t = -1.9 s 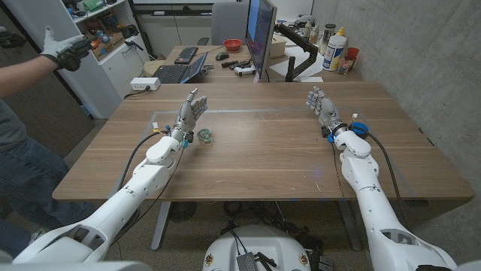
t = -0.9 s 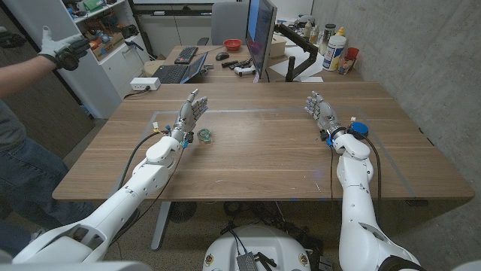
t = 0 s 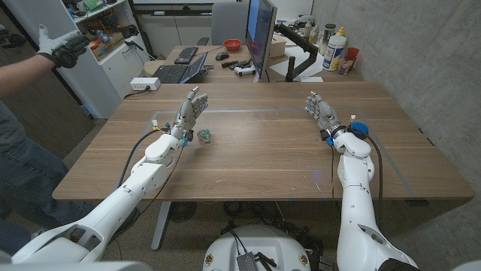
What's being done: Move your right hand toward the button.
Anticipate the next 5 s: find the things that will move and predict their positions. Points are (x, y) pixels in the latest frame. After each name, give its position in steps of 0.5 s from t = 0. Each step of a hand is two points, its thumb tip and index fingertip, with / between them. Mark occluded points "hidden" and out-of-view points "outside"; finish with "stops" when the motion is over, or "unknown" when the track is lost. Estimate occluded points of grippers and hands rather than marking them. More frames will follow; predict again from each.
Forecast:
right robot hand: (311, 92)/(308, 98) (311, 92)/(309, 98) (311, 92)/(310, 98) (310, 92)/(311, 98) (309, 93)/(312, 99) (307, 94)/(313, 99) (306, 96)/(313, 100) (305, 98)/(315, 101) (306, 100)/(317, 101) (308, 102)/(320, 101) (311, 104)/(323, 102)
gloved human hand: (41, 25)/(78, 31) (39, 25)/(76, 28) (38, 24)/(73, 25) (36, 25)/(70, 23) (35, 26)/(67, 21) (34, 28)/(64, 19) stops

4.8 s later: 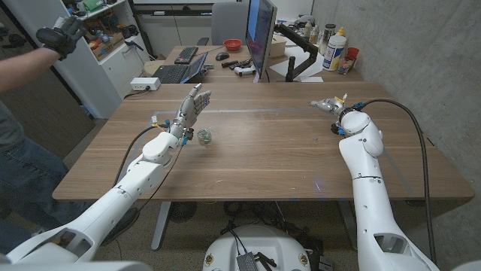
right robot hand: (310, 104)/(322, 102) (312, 105)/(325, 102) (316, 106)/(328, 103) (320, 106)/(332, 103) (324, 106)/(337, 103) (328, 107)/(340, 104) (331, 108)/(344, 105) (334, 109)/(347, 106) (336, 111)/(348, 108) stops
gloved human hand: (38, 33)/(61, 17) (38, 32)/(64, 16) (40, 31)/(69, 14) (42, 29)/(74, 13) (45, 29)/(80, 12) (50, 28)/(87, 14) (55, 28)/(94, 16) (61, 30)/(99, 18) (64, 30)/(103, 19) stops

